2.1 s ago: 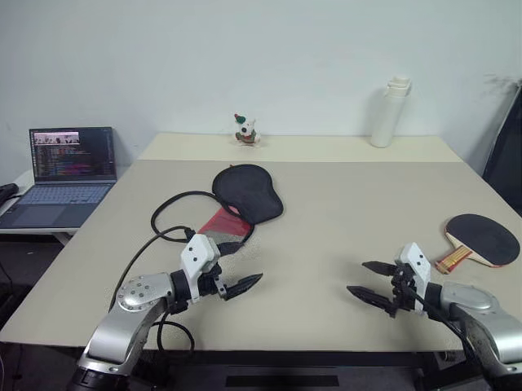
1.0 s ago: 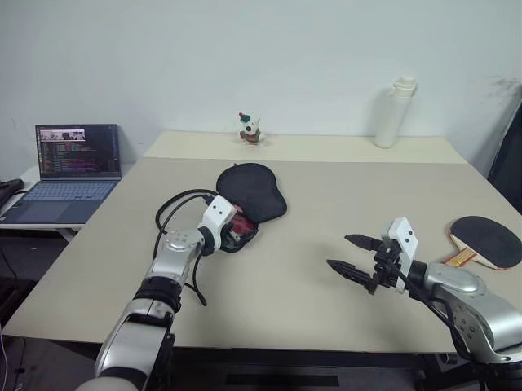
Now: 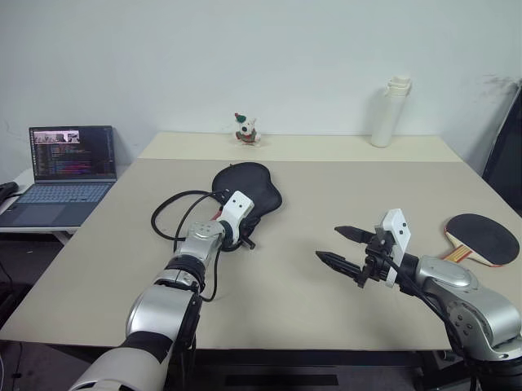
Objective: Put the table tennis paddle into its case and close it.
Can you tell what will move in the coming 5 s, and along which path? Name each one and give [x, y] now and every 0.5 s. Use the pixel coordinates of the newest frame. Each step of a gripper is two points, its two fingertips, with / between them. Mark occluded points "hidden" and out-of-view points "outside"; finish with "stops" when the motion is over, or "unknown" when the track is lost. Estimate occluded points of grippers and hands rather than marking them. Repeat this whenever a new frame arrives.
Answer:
black and red paddle case: [221, 205] [267, 211] [293, 226] [294, 234] [293, 234] [293, 234] [298, 229] [308, 223] [318, 218] [324, 221] [329, 223]
table tennis paddle: [478, 242] [483, 244] [477, 242] [474, 240] [473, 240] [472, 240] [471, 239] [471, 239] [471, 239] [469, 236] [467, 235]
green plush zipper charm: hidden hidden [275, 197] [275, 200] [274, 200] [273, 200] [275, 199] [281, 198] [286, 196] [289, 198] [292, 199]
left gripper: [256, 215]/[260, 218] [299, 220]/[303, 224] [315, 240]/[320, 253] [304, 245]/[310, 269] [279, 237]/[287, 259] [254, 228]/[264, 250] [250, 224]/[261, 245] [252, 221]/[264, 242] [254, 217]/[266, 239] stops
right gripper: [334, 228]/[315, 252] [337, 226]/[318, 249] [341, 227]/[321, 250] [343, 226]/[325, 245] [340, 225]/[328, 237] [337, 224]/[332, 230] [342, 221]/[338, 224] [355, 217]/[352, 220] [367, 214]/[365, 218] [372, 218]/[369, 222] [377, 217]/[371, 222]

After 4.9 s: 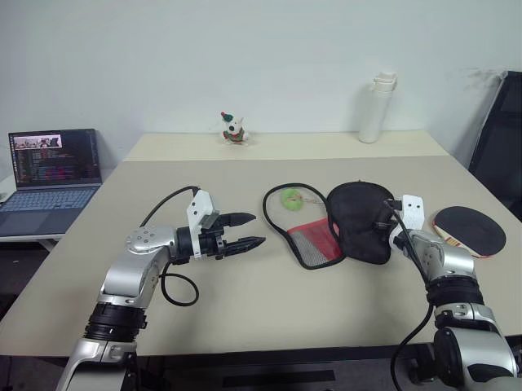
table tennis paddle: [467, 235] [465, 234] [463, 232] [462, 232] [454, 227] [407, 217] [400, 224] [398, 225] [385, 217] [358, 201] [356, 207]
left gripper: [256, 217]/[266, 239] [265, 217]/[273, 240] [275, 218]/[281, 242] [276, 218]/[282, 243] [274, 218]/[281, 243] [273, 220]/[279, 245] [273, 221]/[280, 246] [273, 222]/[279, 247] stops
right gripper: [376, 221]/[373, 225] [405, 224]/[392, 230] [440, 233]/[417, 239] [440, 237]/[430, 241] [441, 231]/[436, 234] [391, 205]/[387, 209] [390, 219]/[386, 223] [389, 218]/[385, 222] [379, 211]/[375, 215] [352, 198]/[348, 201] [347, 204]/[343, 207]

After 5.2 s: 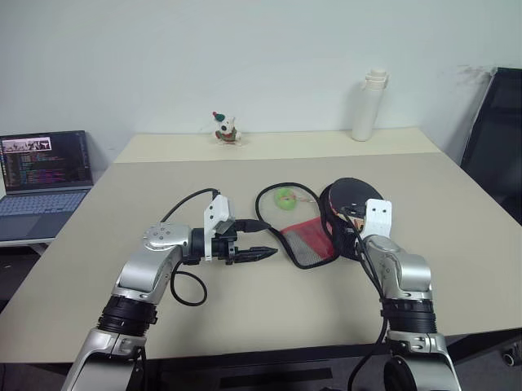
black and red paddle case: [321, 222] [321, 223] [324, 223] [328, 222] [339, 218] [353, 215] [355, 219] [357, 220] [352, 218] [335, 217] [297, 235]
table tennis paddle: [358, 213] [356, 217] [357, 218] [360, 218] [359, 219] [356, 219] [355, 218] [357, 219] [353, 218] [336, 217] [297, 236]
green plush zipper charm: [285, 199] [285, 199] [288, 199] [290, 198] [290, 198] hidden [287, 199] [289, 199] [285, 199] [277, 200] [259, 201]
left gripper: [272, 226]/[278, 250] [263, 225]/[271, 247] [251, 227]/[258, 239] [266, 225]/[269, 227] [311, 206]/[313, 209] [331, 190]/[334, 192] [296, 194]/[297, 196] [261, 202]/[263, 204] [260, 205]/[261, 208] [246, 231]/[247, 234] [234, 264]/[235, 267]
right gripper: [347, 208]/[343, 211] [348, 203]/[338, 211] [351, 203]/[330, 219] [357, 218]/[333, 236] [379, 224]/[352, 240] [396, 224]/[367, 234] [387, 225]/[363, 229] [380, 227]/[365, 229] [363, 228]/[360, 231] [342, 229]/[340, 232] [301, 247]/[300, 250]

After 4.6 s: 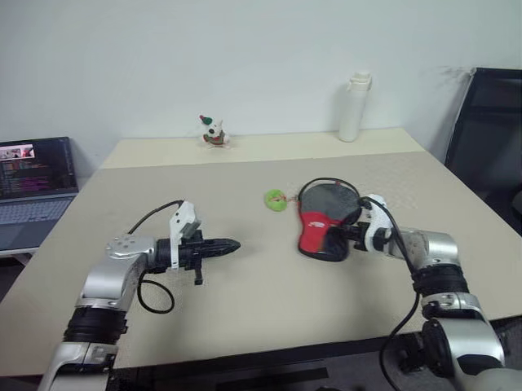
black and red paddle case: [328, 218] [289, 239] [286, 258] [284, 277] [288, 280] stops
table tennis paddle: [329, 218] [290, 240] [287, 258] [285, 275] [289, 279] stops
green plush zipper charm: [276, 200] [255, 201] [249, 213] [243, 226] [248, 228] [249, 228] [248, 228] [247, 228] [247, 227] [247, 226] [249, 223]
left gripper: [240, 243]/[241, 246] [232, 270]/[233, 272] [235, 274]/[235, 276] [237, 278]/[238, 280] [238, 275]/[239, 277] [227, 250]/[230, 255] [224, 225]/[237, 236] [234, 220]/[250, 231] [245, 226]/[251, 231] [248, 227]/[252, 229] [258, 224]/[261, 227]
right gripper: [332, 229]/[329, 232] [294, 252]/[292, 255] [295, 269]/[293, 272] [296, 286]/[294, 290] [319, 288]/[302, 299] [316, 256]/[295, 278] [291, 237]/[273, 263] [279, 238]/[260, 262] [275, 237]/[257, 257] [276, 247]/[261, 264] [278, 256]/[265, 273]

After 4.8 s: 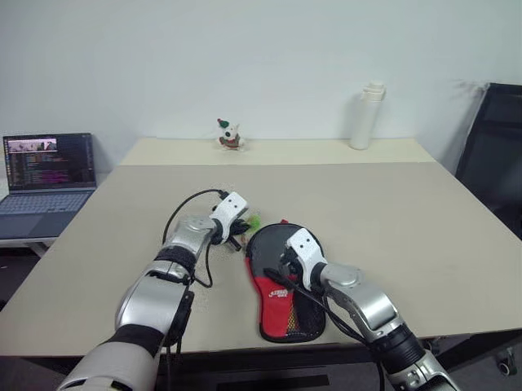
black and red paddle case: [286, 280] [288, 283] [289, 285] [289, 286] [288, 285] [289, 283] [289, 282] [290, 282] [290, 282] [296, 283] [301, 284]
table tennis paddle: [287, 279] [289, 281] [290, 284] [290, 284] [289, 283] [290, 282] [290, 280] [290, 280] [291, 280] [297, 281] [302, 282]
green plush zipper charm: [249, 223] hidden hidden hidden hidden hidden [316, 221] [317, 221] [317, 221] [335, 229] [349, 262]
left gripper: [248, 224]/[250, 227] [274, 225]/[277, 228] [300, 225]/[303, 228] [319, 224]/[327, 234] [321, 220]/[335, 239] [297, 218]/[308, 239] [278, 223]/[290, 245] [280, 229]/[291, 252] [282, 235]/[293, 260] [291, 236]/[301, 262] [298, 237]/[308, 264]
right gripper: [278, 254]/[265, 271] [277, 258]/[264, 275] [275, 262]/[263, 279] [275, 263]/[262, 279] [280, 258]/[267, 273] [309, 235]/[295, 241] [325, 208]/[304, 216] [321, 213]/[308, 219] [317, 218]/[312, 222] [338, 225]/[335, 228] [354, 256]/[352, 260]

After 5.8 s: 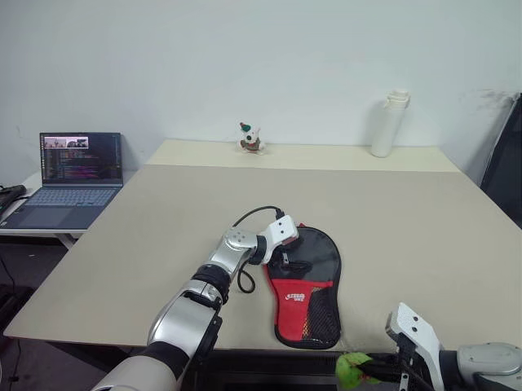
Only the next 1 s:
green plush zipper charm: [354, 370] [345, 372] [331, 375]
right gripper: [359, 360]/[356, 367] [342, 334]/[339, 348] [332, 277]/[321, 294]

